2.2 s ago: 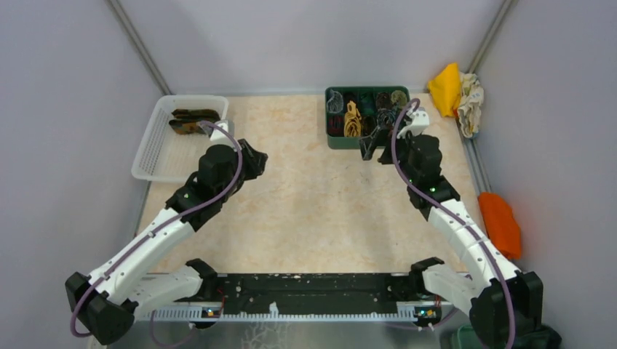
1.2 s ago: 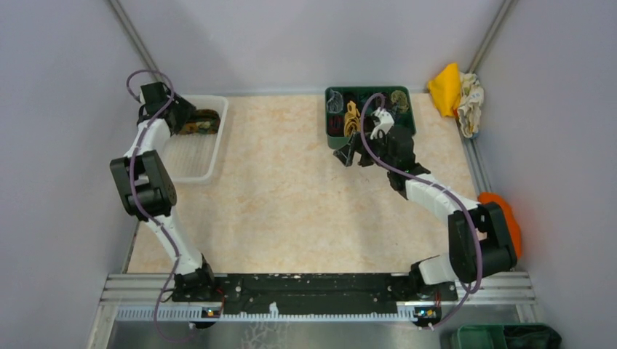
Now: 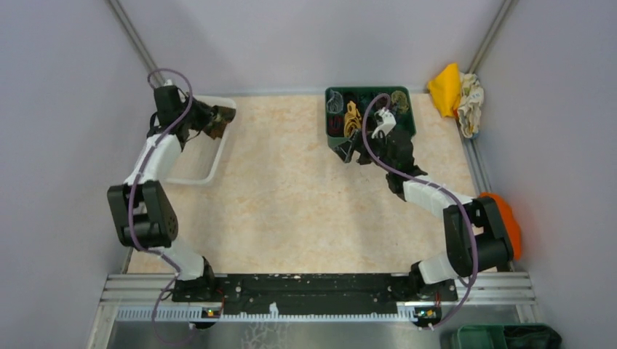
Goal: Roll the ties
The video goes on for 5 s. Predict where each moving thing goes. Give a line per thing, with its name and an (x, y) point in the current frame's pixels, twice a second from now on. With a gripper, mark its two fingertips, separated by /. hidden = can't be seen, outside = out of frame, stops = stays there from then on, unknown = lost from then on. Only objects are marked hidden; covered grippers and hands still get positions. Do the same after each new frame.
brown and green patterned tie: (213, 119) (271, 132) (304, 178) (324, 183) (344, 174) (375, 173) (389, 180) (368, 223) (351, 225) (340, 223) (333, 214)
robot's left gripper: (217, 112)/(217, 112) (270, 124)/(270, 124) (306, 176)/(306, 176) (288, 158)/(288, 158) (347, 144)/(347, 144) (383, 147)/(383, 147) (392, 156)/(392, 156) (336, 202)/(336, 202) (309, 219)/(322, 222) (302, 226)/(314, 228) (294, 211)/(308, 213)
robot's right gripper: (333, 147)/(352, 146) (348, 141)/(370, 137) (360, 150)/(385, 147) (380, 147)/(408, 147) (398, 149)/(429, 153) (412, 151)/(444, 158) (418, 151)/(451, 158) (388, 157)/(415, 161) (382, 191)/(383, 191) (352, 242)/(352, 242) (362, 233)/(362, 233)

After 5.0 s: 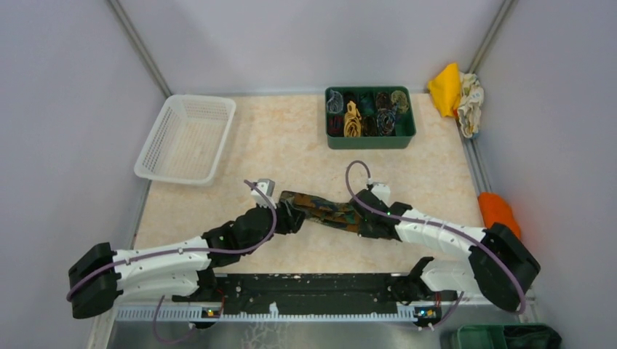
brown and green patterned tie: (333, 213) (351, 211) (362, 209) (362, 209) (362, 209) (346, 209) (328, 213) (325, 216) (327, 215) (330, 213) (336, 200)
robot's left gripper: (293, 210)/(307, 211) (304, 183)/(320, 182) (296, 181)/(310, 180) (290, 180)/(305, 178) (282, 181)/(295, 178) (224, 162)/(232, 157) (184, 174)/(191, 168) (194, 176)/(203, 170) (268, 194)/(268, 194) (278, 199)/(278, 199) (278, 203)/(278, 203)
robot's right gripper: (365, 231)/(365, 231) (403, 214)/(404, 214) (390, 180)/(409, 187) (376, 187)/(391, 191) (382, 186)/(382, 186) (312, 178)/(312, 178) (241, 216)/(242, 216) (260, 218)/(272, 210) (369, 205)/(370, 205) (385, 202)/(386, 202) (408, 179)/(408, 179)

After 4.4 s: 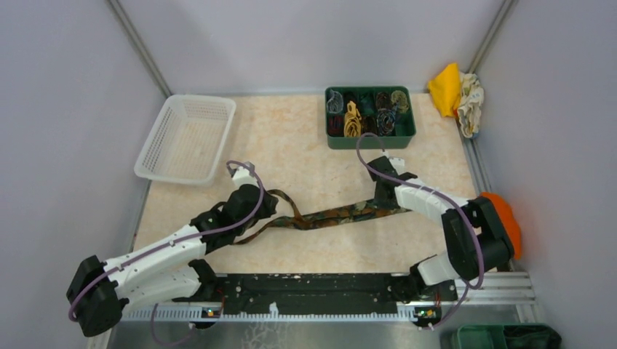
brown and green patterned tie: (329, 215) (335, 203) (341, 191) (341, 190) stops
robot's left gripper: (277, 199)/(277, 199) (278, 202)/(278, 202) (257, 210)/(264, 207) (236, 203)/(252, 194) (249, 201)/(252, 199) (250, 202)/(250, 202) (255, 198)/(255, 198) (256, 207)/(256, 207) (255, 208)/(255, 208) (245, 213)/(245, 213) (244, 212)/(244, 212)
robot's right gripper: (385, 207)/(385, 207) (403, 183)/(403, 184) (403, 174)/(408, 175) (366, 167)/(373, 167) (357, 165)/(364, 165) (353, 164)/(360, 165) (331, 192)/(335, 191) (331, 210)/(334, 210) (325, 188)/(328, 188) (310, 163)/(310, 163) (301, 201)/(301, 201)

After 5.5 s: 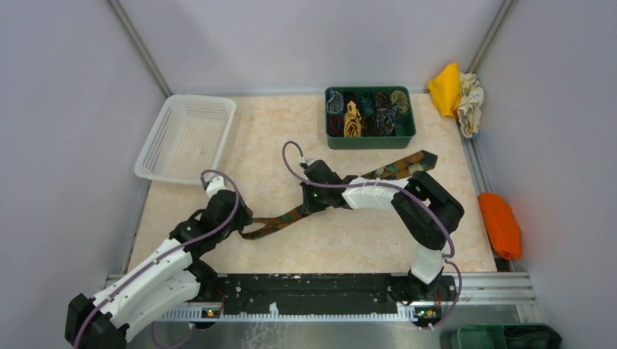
brown and green patterned tie: (341, 191) (344, 192) (357, 188) (385, 179) (385, 179) (385, 179) (384, 179) (369, 185) (370, 184) (376, 181) (376, 181)
robot's left gripper: (239, 216)/(251, 211) (249, 210)/(249, 210) (257, 209)/(257, 209) (260, 204)/(260, 204) (213, 181)/(213, 181) (198, 188)/(199, 187) (196, 190)/(198, 188) (197, 191)/(198, 189) (217, 184)/(218, 183) (244, 179)/(245, 179) (267, 185)/(268, 184)
robot's right gripper: (303, 210)/(304, 210) (308, 194)/(308, 194) (336, 192)/(337, 192) (363, 181)/(364, 181) (298, 194)/(315, 187) (285, 207)/(298, 201) (286, 208)/(287, 208) (265, 218)/(265, 218) (280, 213)/(281, 213) (304, 205)/(304, 205) (319, 206)/(324, 205)

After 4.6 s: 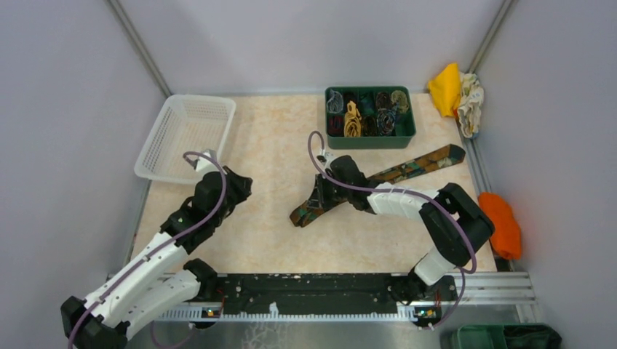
robot's left gripper: (249, 180)/(250, 179) (271, 187)/(271, 187) (284, 197)/(284, 197) (295, 200)/(295, 200) (298, 206)/(298, 206) (286, 202)/(286, 202) (237, 179)/(237, 179) (225, 184)/(225, 184) (201, 190)/(201, 190) stops
robot's right gripper: (307, 204)/(308, 204) (321, 207)/(326, 205) (320, 205)/(326, 203) (321, 232)/(321, 232) (300, 223)/(301, 223) (302, 226)/(303, 226) (307, 211)/(333, 199) (296, 213)/(314, 200) (287, 223)/(303, 209) (289, 218)/(304, 206) (296, 211)/(296, 211)

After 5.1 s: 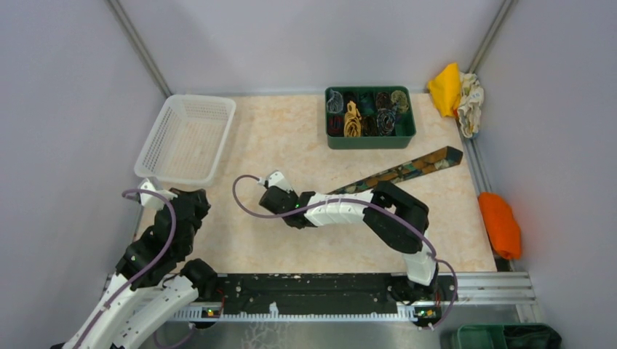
brown and green patterned tie: (376, 181) (366, 188) (356, 194) (361, 193) (363, 194) stops
robot's left gripper: (202, 190)/(202, 190) (208, 183)/(208, 183) (230, 176)/(230, 176) (247, 176)/(247, 176) (265, 179)/(265, 179) (276, 186)/(276, 186) (289, 200)/(289, 200) (294, 211)/(294, 211) (306, 223)/(306, 223) (307, 226)/(307, 226) (267, 214)/(267, 214)
robot's right gripper: (293, 211)/(294, 211) (275, 214)/(275, 213) (280, 219)/(281, 219) (296, 217)/(296, 217) (311, 221)/(311, 222) (316, 218)/(321, 219) (325, 222)/(330, 222) (328, 219)/(328, 219) (322, 246)/(322, 246) (312, 243)/(312, 243) (322, 235)/(322, 235)

